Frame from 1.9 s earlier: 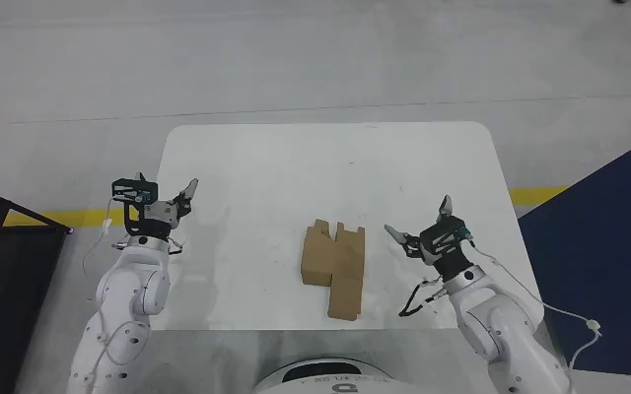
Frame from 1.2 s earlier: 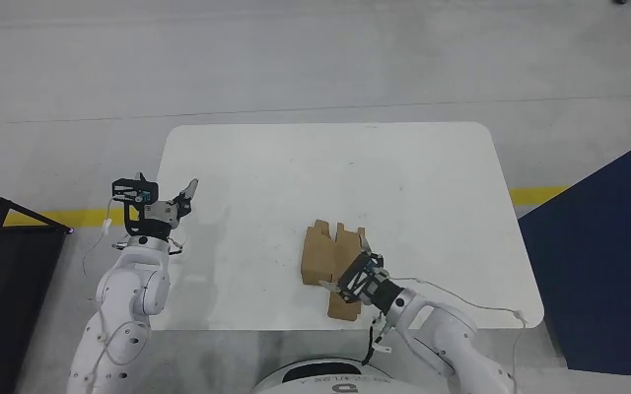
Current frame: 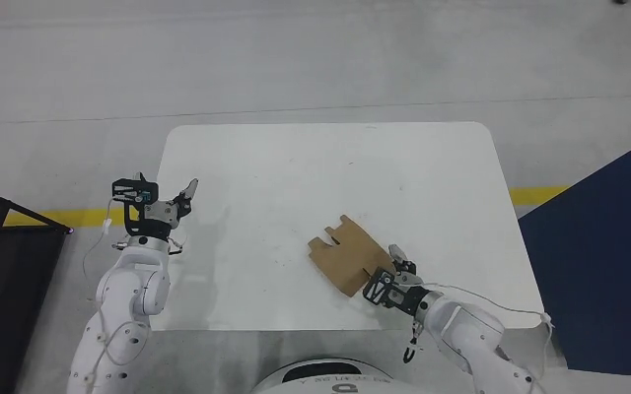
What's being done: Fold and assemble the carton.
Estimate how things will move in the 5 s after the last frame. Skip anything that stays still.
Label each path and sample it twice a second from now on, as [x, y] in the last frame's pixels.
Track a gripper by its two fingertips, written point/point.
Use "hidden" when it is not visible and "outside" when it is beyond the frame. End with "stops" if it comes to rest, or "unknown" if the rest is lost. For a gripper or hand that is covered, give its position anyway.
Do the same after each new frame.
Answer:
brown cardboard carton: [353, 258] [370, 240] [387, 221] [404, 203] [404, 181] [401, 169] [384, 161] [359, 148] [353, 154] [350, 160] [355, 161]
robot's right gripper: [363, 294]/[392, 246] [374, 276]/[388, 252] [402, 229]/[402, 228] [426, 207]/[426, 207] [438, 186]/[439, 186] [426, 186]/[427, 187] [418, 184]/[419, 184] [392, 151]/[393, 150] [370, 166]/[370, 165] [342, 187]/[342, 187] [362, 179]/[362, 179]

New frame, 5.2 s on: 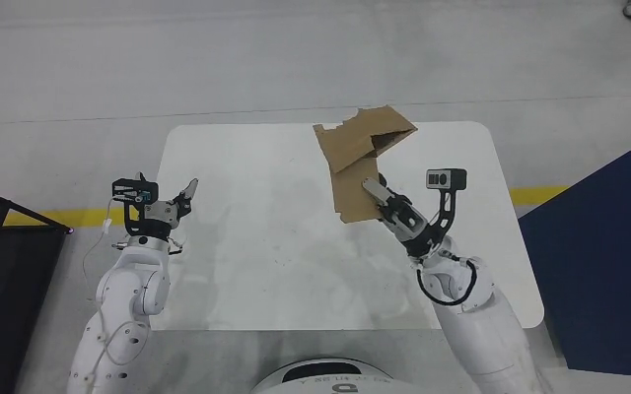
brown cardboard carton: [359, 161] [348, 167] [343, 167] [330, 191] [314, 218] [329, 182] [341, 166] [339, 169] [333, 175] [341, 168] [339, 166]
robot's left gripper: [139, 176]/[204, 184] [139, 176]/[204, 184] [139, 176]/[204, 184] [139, 176]/[204, 184] [139, 176]/[204, 184] [139, 176]/[204, 184] [229, 175]/[272, 211] [294, 180]/[316, 204] [299, 171]/[341, 196] [287, 173]/[329, 193] [282, 175]/[321, 194]
robot's right gripper: [364, 178]/[363, 178] [341, 204]/[341, 203] [340, 201]/[340, 201] [319, 223]/[319, 222] [347, 212]/[347, 211] [364, 178]/[364, 178] [371, 170]/[372, 170] [383, 171]/[383, 171] [363, 185]/[363, 184] [352, 191]/[353, 191] [341, 202]/[342, 201]

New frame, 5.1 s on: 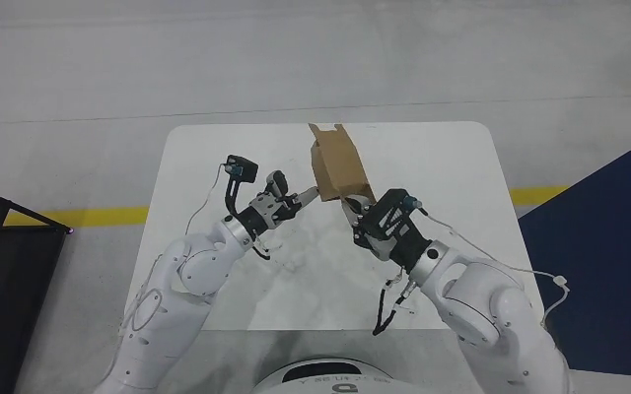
brown cardboard carton: [339, 165] [341, 175] [347, 204] [341, 209] [342, 214] [343, 219] [352, 212] [348, 216] [345, 219] [346, 221] [340, 217]
robot's left gripper: [283, 177]/[322, 197] [281, 178]/[320, 198] [219, 181]/[254, 196] [233, 176]/[268, 205] [251, 147]/[285, 182] [272, 157]/[295, 222] [251, 144]/[281, 200] [237, 119]/[280, 177] [284, 129]/[314, 212] [302, 142]/[329, 224] [305, 142]/[332, 219]
robot's right gripper: [339, 204]/[339, 203] [333, 211]/[334, 210] [378, 201]/[378, 200] [371, 205]/[371, 204] [378, 205]/[378, 204] [368, 208]/[368, 208] [378, 201]/[378, 201] [373, 205]/[373, 205] [368, 208]/[368, 208] [365, 206]/[365, 205] [358, 207]/[359, 207]

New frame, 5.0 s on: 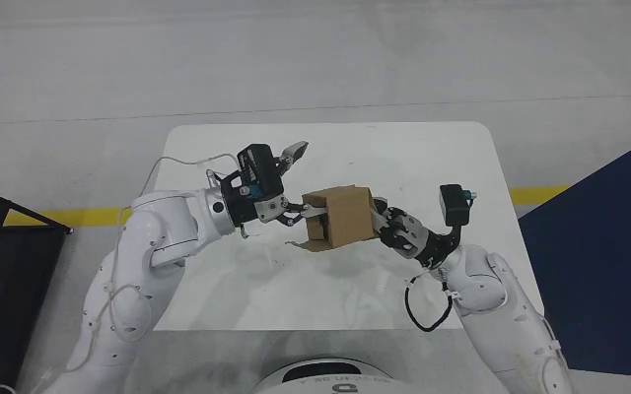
brown cardboard carton: [340, 217] [334, 211] [325, 208] [320, 217] [328, 228] [335, 236] [335, 219] [336, 213] [336, 209] [333, 213] [328, 234]
robot's left gripper: [305, 142]/[332, 219] [285, 134]/[318, 208] [267, 132]/[302, 201] [280, 140]/[311, 208] [223, 124]/[268, 184] [249, 161]/[285, 222] [266, 170]/[296, 236] [285, 180]/[314, 249] [297, 189]/[324, 247] [289, 188]/[307, 212] [271, 176]/[300, 211]
robot's right gripper: [358, 207]/[359, 207] [358, 207]/[358, 207] [352, 213]/[352, 212] [340, 230]/[340, 229] [353, 224]/[353, 224] [349, 218]/[349, 217] [357, 204]/[357, 204] [356, 200]/[356, 200] [358, 202]/[358, 201] [357, 208]/[357, 208] [359, 216]/[359, 215]

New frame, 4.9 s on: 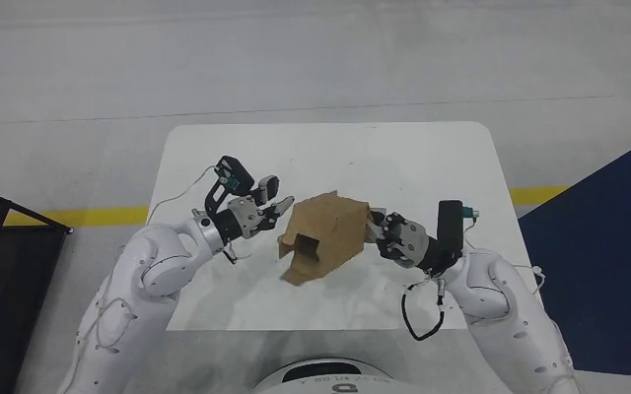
brown cardboard carton: [325, 235] [340, 227] [337, 213] [333, 204] [331, 196] [326, 201] [321, 206] [319, 208] [319, 206] [316, 206] [312, 206]
robot's left gripper: [276, 180]/[303, 211] [241, 145]/[280, 194] [265, 143]/[302, 205] [286, 167]/[318, 229] [300, 186]/[312, 205] [296, 188]/[303, 201] [282, 181]/[299, 219] [289, 189]/[296, 214] [292, 197]/[289, 206] [288, 195]/[275, 209] [286, 191]/[275, 202]
robot's right gripper: [354, 217]/[354, 217] [364, 210]/[364, 209] [359, 201]/[359, 201] [356, 194]/[356, 193] [361, 193]/[361, 193] [361, 198]/[361, 198] [348, 207]/[348, 206] [350, 204]/[350, 204] [352, 204]/[352, 203] [347, 208]/[347, 207] [344, 212]/[344, 211]

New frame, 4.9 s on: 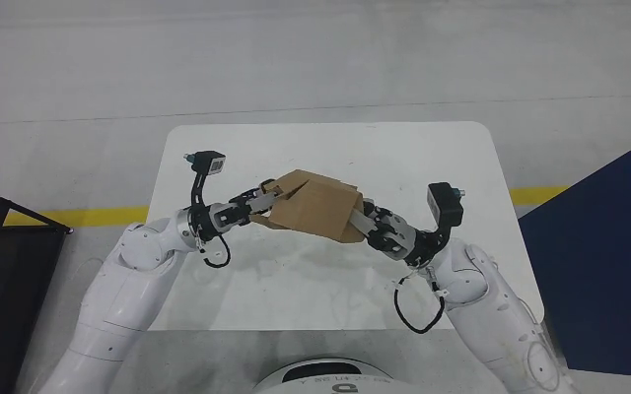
brown cardboard carton: [312, 206] [312, 208] [316, 228] [319, 234] [320, 224] [321, 210] [320, 212] [313, 217] [314, 227] [313, 231] [317, 237]
robot's left gripper: [284, 190]/[272, 200] [283, 189]/[272, 201] [253, 172]/[245, 199] [251, 156]/[267, 213] [281, 161]/[304, 222] [289, 161]/[311, 212] [292, 163]/[312, 218] [294, 164]/[316, 225] [293, 168]/[316, 233] [294, 170]/[320, 236] [294, 175]/[319, 249]
robot's right gripper: [345, 210]/[345, 210] [345, 215]/[345, 214] [343, 218]/[343, 218] [343, 221]/[343, 221] [347, 212]/[347, 211] [349, 211]/[349, 211] [348, 210]/[348, 210] [340, 221]/[340, 220] [340, 224]/[340, 224] [338, 232]/[338, 232] [342, 234]/[342, 234]

